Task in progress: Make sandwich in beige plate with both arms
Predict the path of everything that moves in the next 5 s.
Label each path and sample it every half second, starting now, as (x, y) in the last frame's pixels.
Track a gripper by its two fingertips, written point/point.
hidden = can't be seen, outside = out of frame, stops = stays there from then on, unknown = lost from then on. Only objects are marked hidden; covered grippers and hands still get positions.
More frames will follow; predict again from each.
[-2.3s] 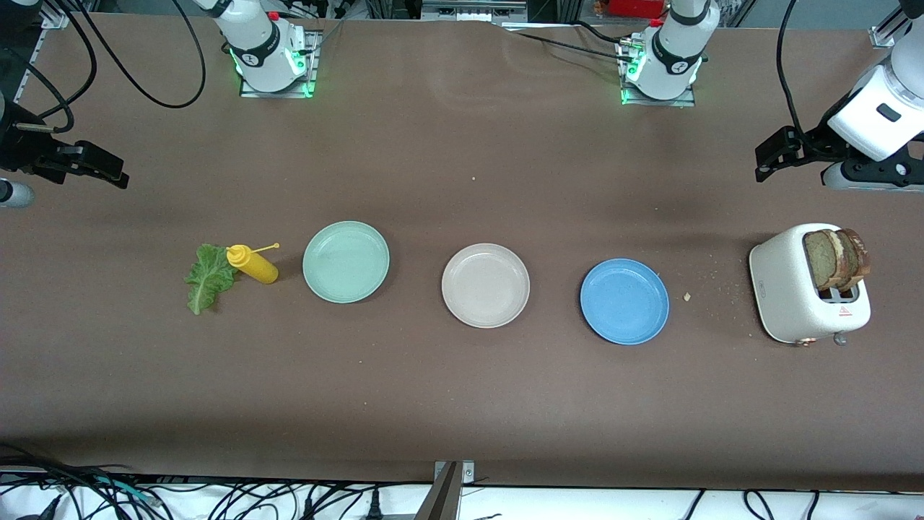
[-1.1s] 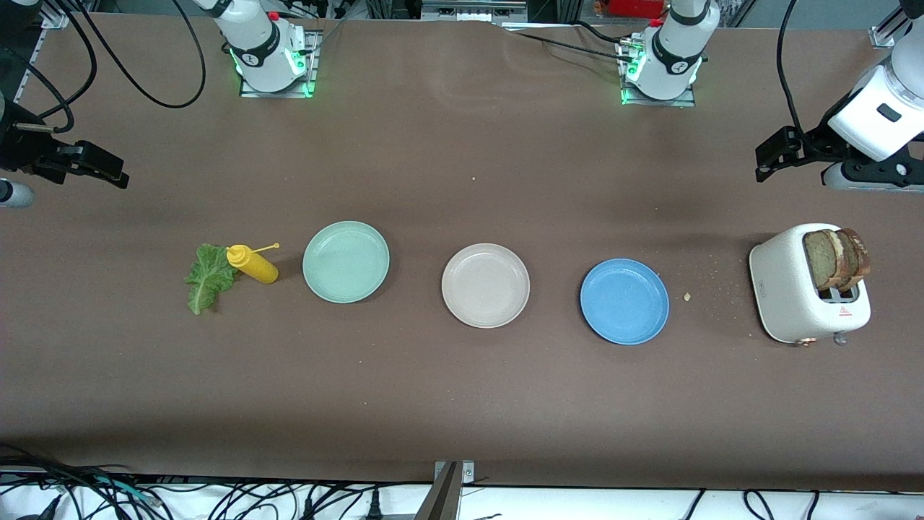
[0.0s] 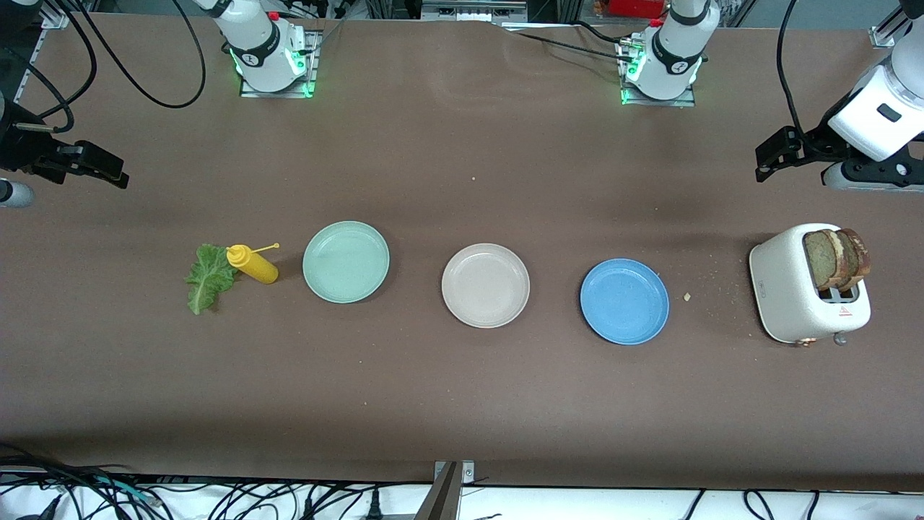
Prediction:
robot's left gripper: (760, 176)/(820, 179) (760, 176)/(820, 179) (760, 176)/(820, 179) (760, 176)/(820, 179) (760, 176)/(820, 179) (760, 176)/(820, 179) (760, 176)/(820, 179) (760, 176)/(820, 179) (764, 177)/(824, 180) (767, 201)/(823, 201) (817, 251)/(870, 244)

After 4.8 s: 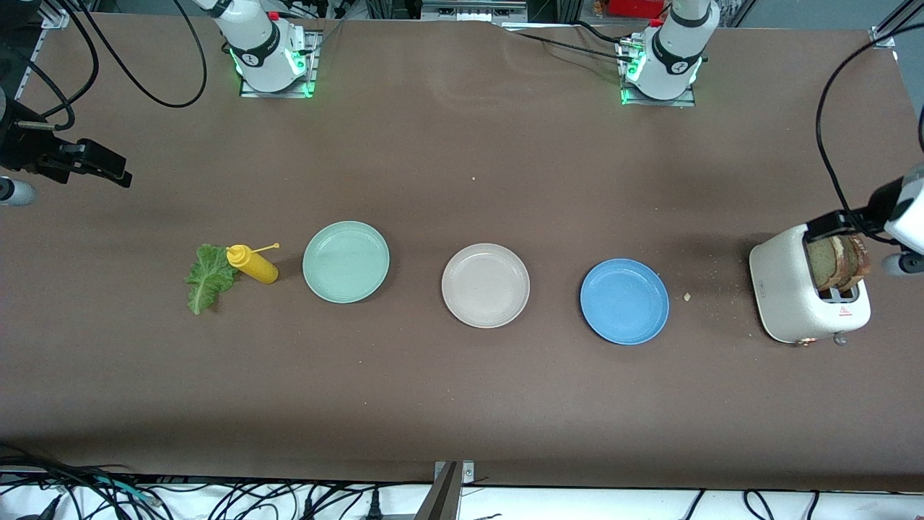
light brown bread slice: (820, 261) (820, 261) (820, 261) (820, 261) (823, 261) (831, 259) (793, 251) (662, 240) (559, 243) (507, 269) (489, 279)
robot's left gripper: (806, 236)/(860, 230) (811, 261)/(861, 254) (806, 262)/(853, 255) (807, 256)/(835, 252) (819, 251)/(825, 250) (846, 240)/(851, 239) (812, 229)/(818, 229) (684, 220)/(688, 221) (571, 231)/(573, 232) (523, 262)/(524, 263) (502, 273)/(504, 274)

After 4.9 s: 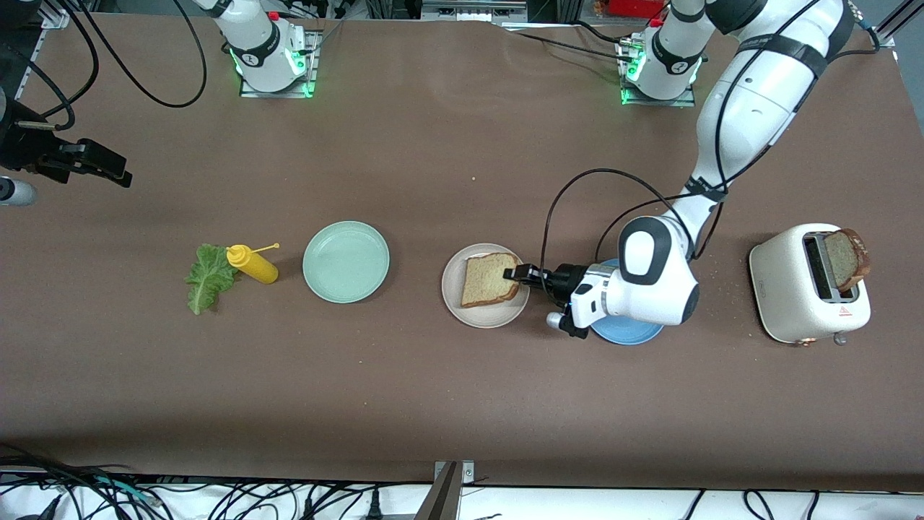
robot's left gripper: (504, 272)/(506, 273) (492, 274)/(502, 281) (517, 281)/(541, 301) (570, 275)/(597, 298) (639, 249)/(681, 270) (725, 209)/(782, 221) (759, 184)/(819, 192) (757, 183)/(815, 191) (769, 165)/(829, 173) stops
robot's right gripper: (69, 178)/(126, 182) (69, 178)/(126, 182) (69, 178)/(126, 182) (69, 178)/(126, 182) (69, 179)/(127, 181) (76, 191)/(126, 172) (87, 214)/(123, 175) (119, 234)/(137, 188) (136, 234)/(141, 183) (151, 242)/(148, 195) (179, 253)/(180, 210)

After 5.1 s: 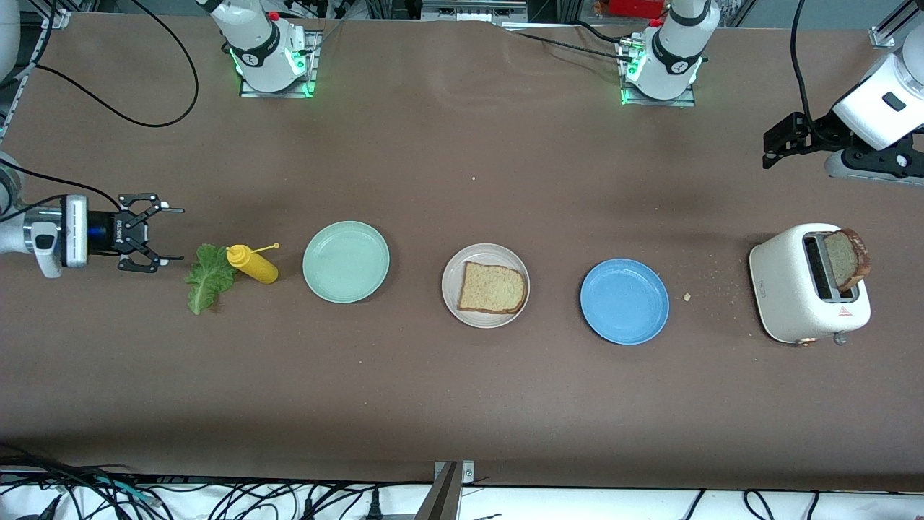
yellow mustard bottle: (253, 263) (253, 263) (253, 263) (253, 263) (253, 265) (252, 266) (251, 267) (240, 266) (277, 263) (315, 261) (350, 258)
robot's right gripper: (185, 256)/(186, 213) (219, 267)/(219, 227) (226, 283)/(229, 244) (245, 287)/(247, 248) (255, 288)/(256, 249) (265, 276)/(266, 258) (265, 272)/(265, 265) (253, 270)/(253, 265) (278, 266)/(280, 261) (307, 262)/(310, 258) (348, 249)/(352, 245)

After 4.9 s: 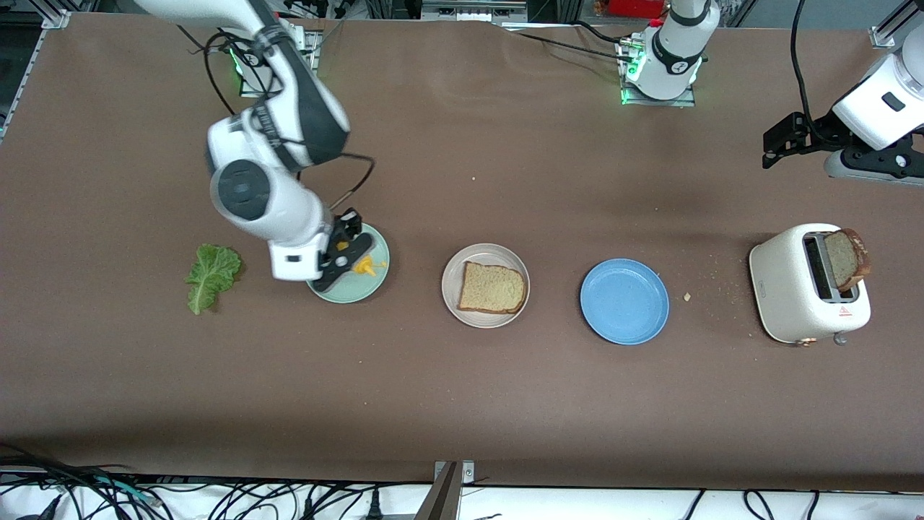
yellow mustard bottle: (348, 259) (370, 250) (392, 241) (411, 234) (415, 235) (409, 238) (389, 247) (346, 257) (301, 255) (279, 253) (257, 251)
robot's right gripper: (342, 250)/(346, 247) (389, 241)/(391, 237) (403, 243)/(404, 240) (404, 244)/(404, 240) (411, 245)/(412, 242) (406, 241)/(409, 237) (390, 241)/(392, 238) (353, 252)/(354, 249) (309, 254)/(309, 250) (277, 254)/(276, 251) (269, 252)/(269, 249)

